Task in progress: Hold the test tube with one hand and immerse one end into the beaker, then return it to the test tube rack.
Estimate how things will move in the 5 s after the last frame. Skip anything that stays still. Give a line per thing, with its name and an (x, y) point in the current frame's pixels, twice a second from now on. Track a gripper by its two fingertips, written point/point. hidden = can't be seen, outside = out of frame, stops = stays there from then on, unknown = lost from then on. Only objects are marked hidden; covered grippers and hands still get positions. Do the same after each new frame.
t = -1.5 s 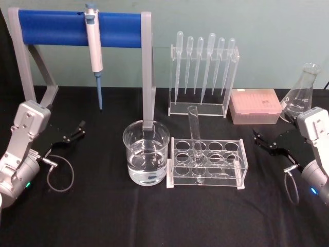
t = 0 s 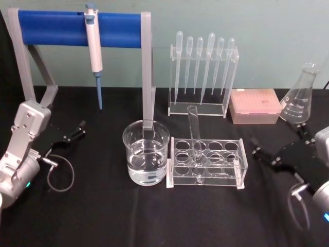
glass test tube: (196, 145) (196, 145) (196, 145) (196, 145) (196, 145) (199, 127) (204, 114) stops
robot's right gripper: (254, 144)/(286, 124) (197, 153)/(224, 130) (179, 142)/(203, 122) (181, 138)/(199, 123) (185, 131)/(191, 126) (189, 113)/(195, 108) (198, 96)/(205, 91) stops

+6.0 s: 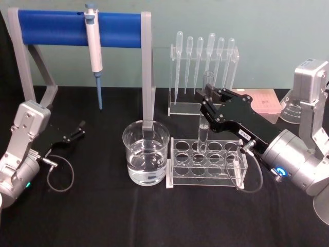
glass test tube: (205, 112) (205, 112) (205, 112) (203, 111) (195, 105) (162, 97) (151, 118) (150, 130) (150, 132) stops
robot's right gripper: (198, 96)/(205, 92) (198, 96)/(205, 92) (198, 96)/(205, 92) (198, 96)/(205, 92) (193, 91)/(200, 87) (149, 79)/(156, 74) (141, 101)/(147, 96) (142, 118)/(147, 112) stops

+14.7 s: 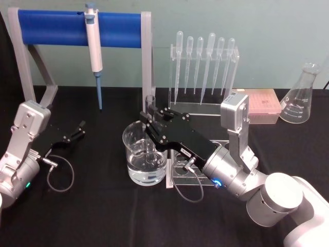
glass test tube: (150, 133) (150, 133) (153, 109) (177, 88) (204, 110) (206, 124) (202, 134) (198, 143) (195, 146) stops
robot's right gripper: (142, 117)/(148, 112) (142, 118)/(148, 112) (145, 95)/(152, 90) (168, 65)/(176, 58) (202, 98)/(210, 93) (200, 109)/(207, 104) (195, 120)/(202, 115) (190, 130)/(197, 125) (185, 136)/(201, 124) (214, 145)/(244, 129) (259, 132)/(292, 122)

